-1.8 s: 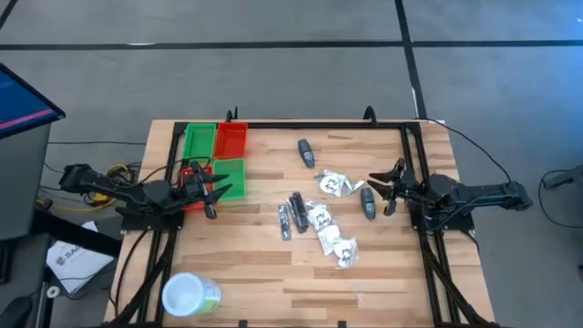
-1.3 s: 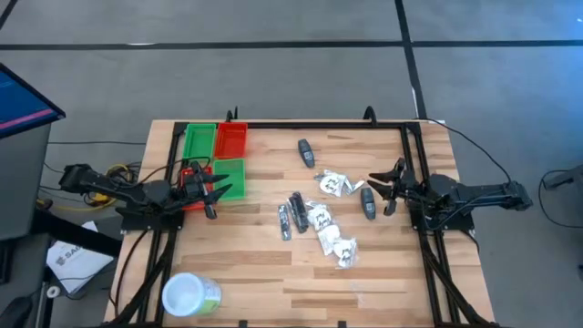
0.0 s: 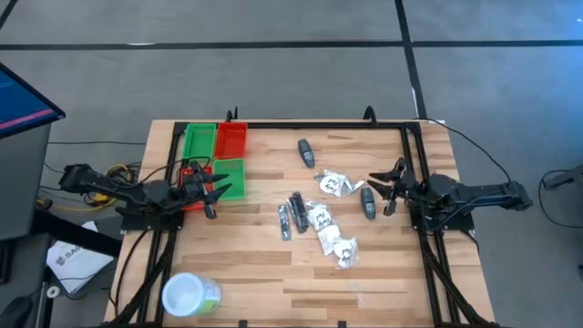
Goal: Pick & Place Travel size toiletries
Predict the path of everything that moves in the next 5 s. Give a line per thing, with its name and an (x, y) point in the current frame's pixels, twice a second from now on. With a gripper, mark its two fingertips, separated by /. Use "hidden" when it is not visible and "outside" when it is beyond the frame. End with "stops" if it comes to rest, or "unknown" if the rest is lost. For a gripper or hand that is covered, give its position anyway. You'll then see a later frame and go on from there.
white plastic-wrapped packet: (333, 183) (333, 183) (333, 183) (332, 184) (329, 188) (329, 190) (327, 193) (323, 189) (310, 169) (296, 151) (294, 153)
robot's left gripper: (229, 176)/(232, 183) (229, 175)/(232, 183) (232, 178)/(235, 186) (234, 180)/(237, 187) (234, 179)/(237, 187) (234, 179)/(237, 187) (234, 180)/(237, 187) (234, 180)/(237, 187) (234, 179)/(237, 187) (235, 175)/(237, 182) (248, 169)/(250, 175)
robot's right gripper: (367, 179)/(369, 174) (370, 167)/(372, 162) (358, 163)/(363, 157) (343, 172)/(350, 163) (332, 182)/(337, 173) (333, 186)/(336, 179) (332, 190)/(334, 185) (328, 181)/(329, 181) (317, 162)/(317, 162) (306, 149)/(306, 149) (303, 152)/(303, 152)

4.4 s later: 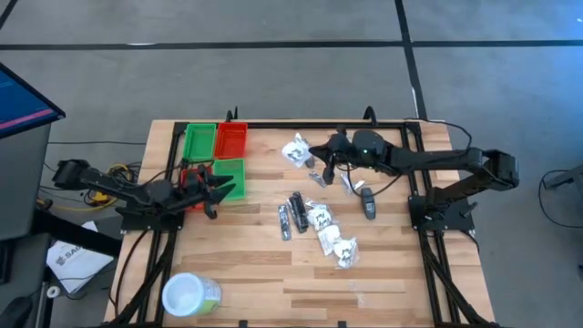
white plastic-wrapped packet: (297, 150) (295, 152) (292, 154) (290, 156) (290, 155) (291, 155) (290, 154) (283, 146) (261, 135) (241, 127) (234, 128)
robot's left gripper: (234, 177)/(236, 184) (242, 170)/(244, 176) (264, 161)/(266, 167) (271, 157)/(276, 168) (277, 155)/(281, 165) (280, 160)/(280, 160) (281, 161)/(281, 161) (270, 153)/(270, 153) (245, 135)/(245, 135) (235, 130)/(235, 130) (226, 134)/(226, 134)

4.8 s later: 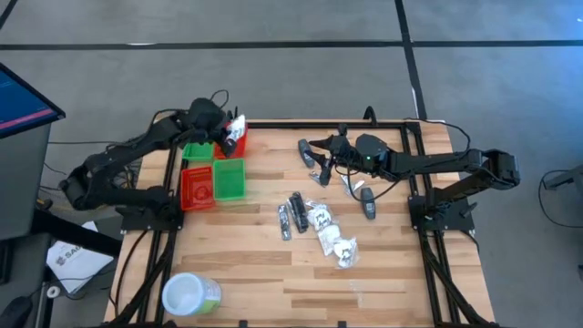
robot's left gripper: (229, 133)/(229, 133) (220, 129)/(220, 129) (215, 130)/(215, 130) (220, 125)/(220, 125) (223, 125)/(223, 125) (225, 125)/(225, 125) (227, 120)/(228, 125) (227, 114)/(228, 120) (240, 120)/(243, 125) (259, 152)/(260, 158) (265, 168)/(267, 174)
robot's right gripper: (304, 150)/(307, 143) (304, 151)/(308, 143) (304, 150)/(308, 143) (304, 150)/(307, 143) (304, 151)/(307, 144) (305, 152)/(308, 145) (305, 153)/(308, 146) (305, 153)/(308, 146) (318, 173)/(321, 166) (336, 182)/(340, 177) (340, 185)/(346, 180)

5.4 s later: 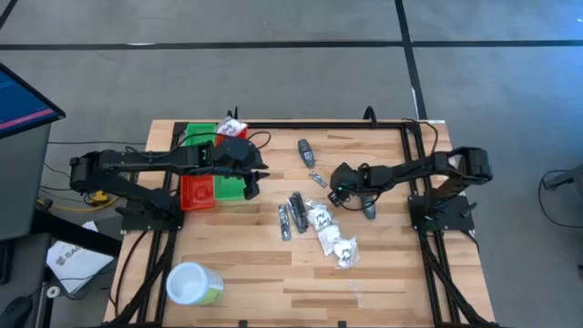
silver nail clipper: hidden hidden hidden (347, 184) (347, 184) (346, 184) (345, 185) (345, 185) hidden hidden (287, 162)
robot's right gripper: (337, 185)/(343, 180) (335, 185)/(342, 178) (345, 186)/(353, 178) (355, 184)/(362, 176) (359, 182)/(364, 173) (358, 186)/(360, 177) (359, 183)/(359, 181) (351, 177)/(351, 177) (320, 175)/(320, 174) (296, 171)/(296, 170) (286, 164)/(286, 163)

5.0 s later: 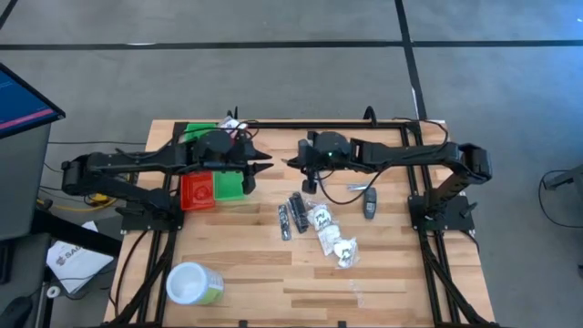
silver nail clipper: (287, 162) (281, 165) (279, 168) (279, 169) (277, 169) hidden hidden hidden hidden hidden hidden
robot's left gripper: (271, 157)/(272, 163) (272, 156)/(273, 162) (278, 160)/(278, 166) (279, 166)/(279, 167) (278, 167)/(278, 168) (251, 164)/(251, 165) (219, 167)/(219, 168) (206, 175)/(207, 176) (199, 184)/(200, 185) (195, 184)/(200, 188) (214, 179)/(218, 184)
robot's right gripper: (286, 164)/(286, 163) (280, 165)/(280, 165) (277, 169)/(277, 168) (278, 169)/(278, 169) (279, 173)/(279, 166) (289, 181)/(290, 168) (293, 187)/(293, 176) (293, 193)/(293, 184) (294, 196)/(294, 187) (294, 199)/(294, 191) (304, 208)/(304, 199)

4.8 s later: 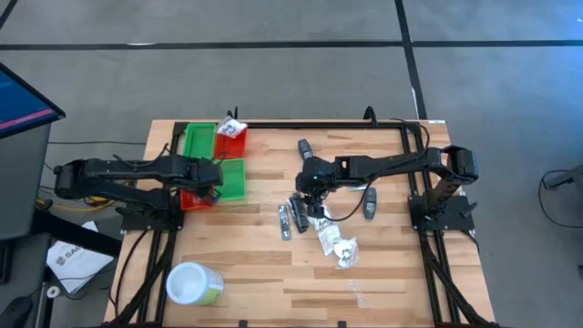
robot's left gripper: (200, 183)/(205, 187) (230, 172)/(234, 177) (235, 173)/(239, 178) (235, 177)/(238, 181) (237, 176)/(240, 180) stops
robot's right gripper: (298, 202)/(298, 193) (312, 214)/(312, 205) (322, 207)/(323, 198) (325, 210)/(327, 199) (323, 211)/(326, 200) (323, 209)/(324, 204) (320, 204)/(320, 204) (319, 203)/(319, 203) (316, 202)/(316, 202) (314, 205)/(315, 200) (313, 199)/(313, 198)

